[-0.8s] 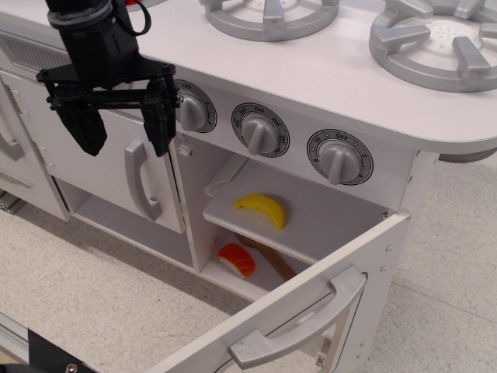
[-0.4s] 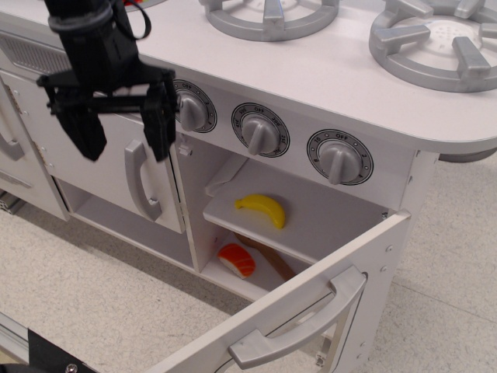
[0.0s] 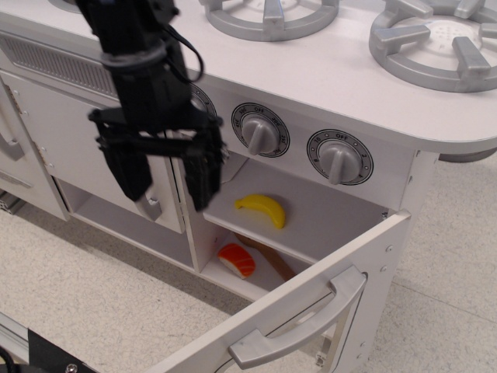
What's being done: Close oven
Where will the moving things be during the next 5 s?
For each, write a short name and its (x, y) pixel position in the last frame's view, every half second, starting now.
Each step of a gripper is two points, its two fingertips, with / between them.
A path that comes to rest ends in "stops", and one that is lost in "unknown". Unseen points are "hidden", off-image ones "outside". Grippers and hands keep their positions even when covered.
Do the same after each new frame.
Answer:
white oven door with window and gray handle: (294, 350) (294, 350) (294, 350) (277, 336) (266, 312) (261, 293) (262, 289) (265, 279) (269, 269) (278, 252) (280, 249)
black robot gripper: (135, 200)/(200, 210) (166, 285)/(223, 324) (176, 309)/(229, 353) (173, 292)/(223, 331) (153, 250)/(207, 281) (136, 230)/(197, 254) (142, 268)/(207, 288) (156, 263)/(219, 276) (171, 259)/(230, 264) (181, 236)/(239, 238) (181, 228)/(240, 229)

